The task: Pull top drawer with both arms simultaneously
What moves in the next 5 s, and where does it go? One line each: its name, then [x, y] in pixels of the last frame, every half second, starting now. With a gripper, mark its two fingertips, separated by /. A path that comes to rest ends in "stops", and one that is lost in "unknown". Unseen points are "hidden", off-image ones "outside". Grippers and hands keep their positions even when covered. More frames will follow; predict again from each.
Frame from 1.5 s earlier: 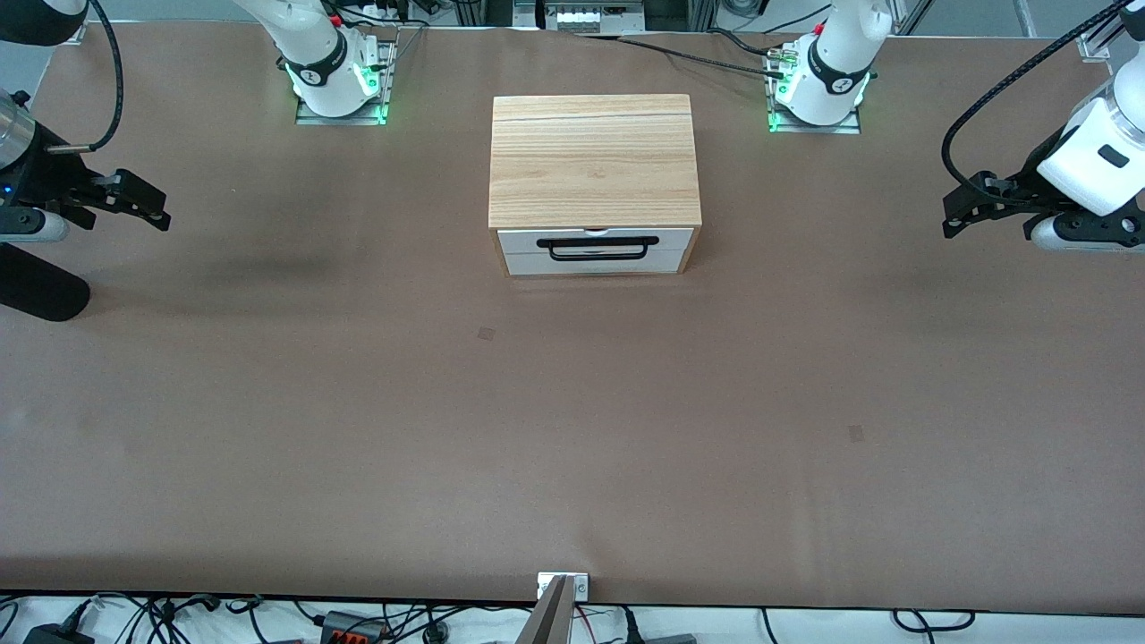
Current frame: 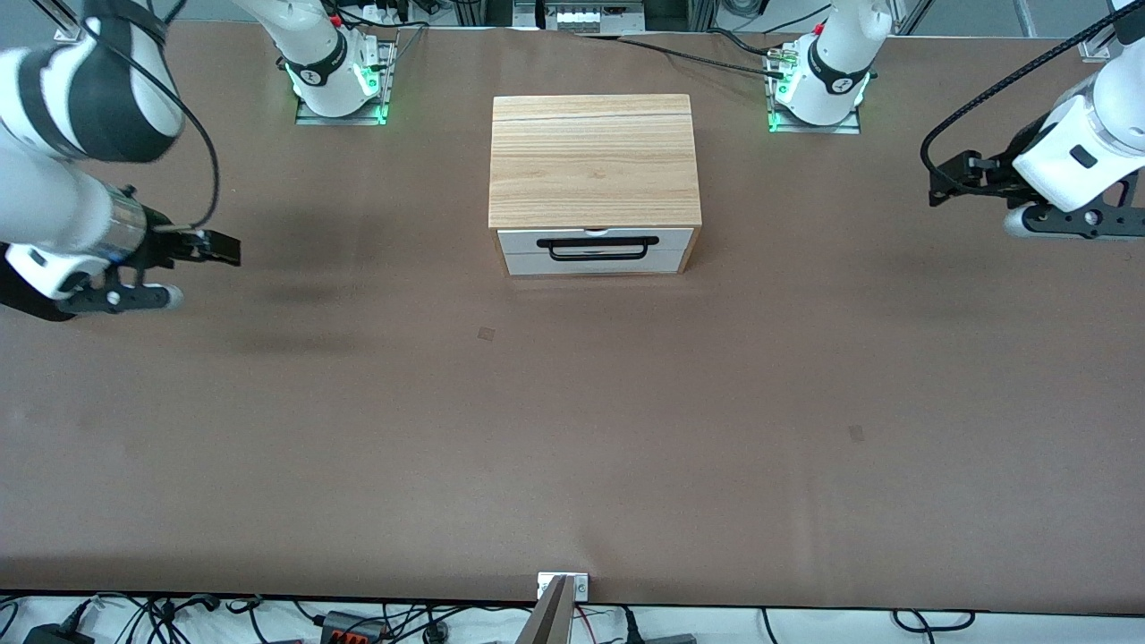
robot's left gripper: [934, 200]/[1005, 203] [886, 173]/[945, 181] [866, 216]/[879, 233] [787, 240]/[783, 259] [703, 262]/[699, 284] [654, 252]/[654, 273] [635, 245]/[634, 263] [630, 250]/[629, 254] stops
robot's right gripper: [172, 262]/[233, 260] [266, 294]/[317, 288] [359, 308]/[392, 302] [446, 306]/[464, 291] [505, 307]/[515, 287] [542, 277]/[543, 253] [566, 259]/[565, 236] [570, 256]/[569, 244] [570, 253]/[570, 249] stops

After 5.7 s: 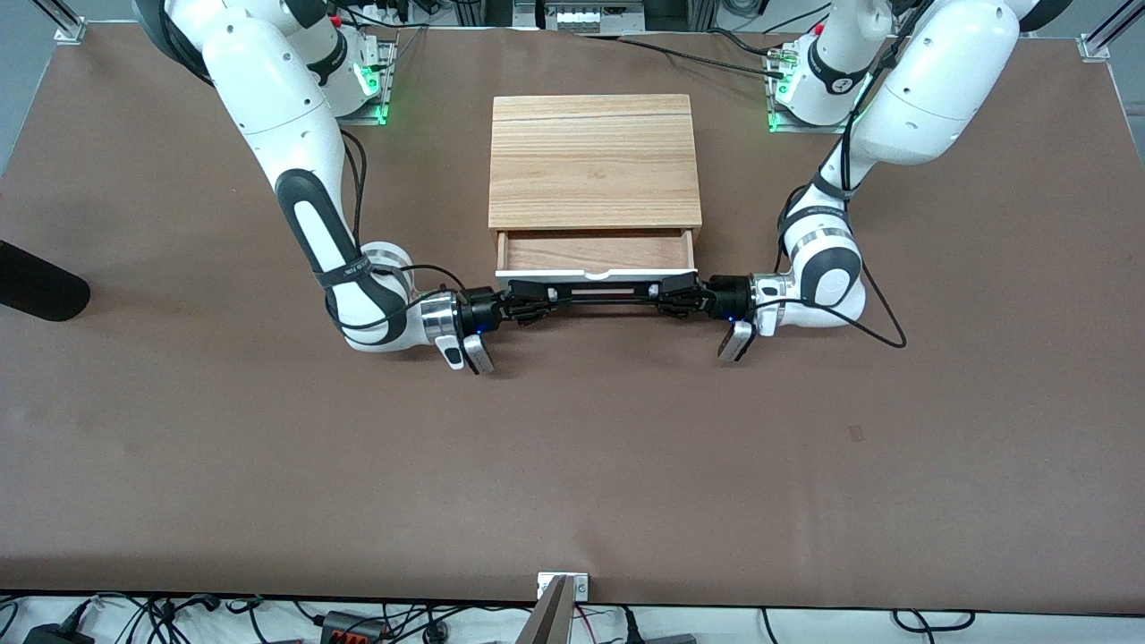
robot's left gripper: [632, 294]/[632, 298] [637, 311]/[635, 318] [646, 306]/[642, 329] [661, 315]/[655, 339] [734, 314]/[728, 340] [799, 300]/[806, 321] [836, 277]/[868, 295] [895, 247]/[961, 257] [933, 251]/[1003, 246] [933, 231]/[1002, 227] [923, 224]/[993, 223]
robot's right gripper: [572, 298]/[572, 294] [575, 315]/[574, 311] [572, 334]/[572, 321] [569, 340]/[568, 319] [562, 343]/[561, 324] [466, 336]/[483, 320] [361, 316]/[398, 310] [228, 316]/[283, 321] [82, 297]/[149, 308] [50, 286]/[120, 294] [77, 258]/[142, 265]

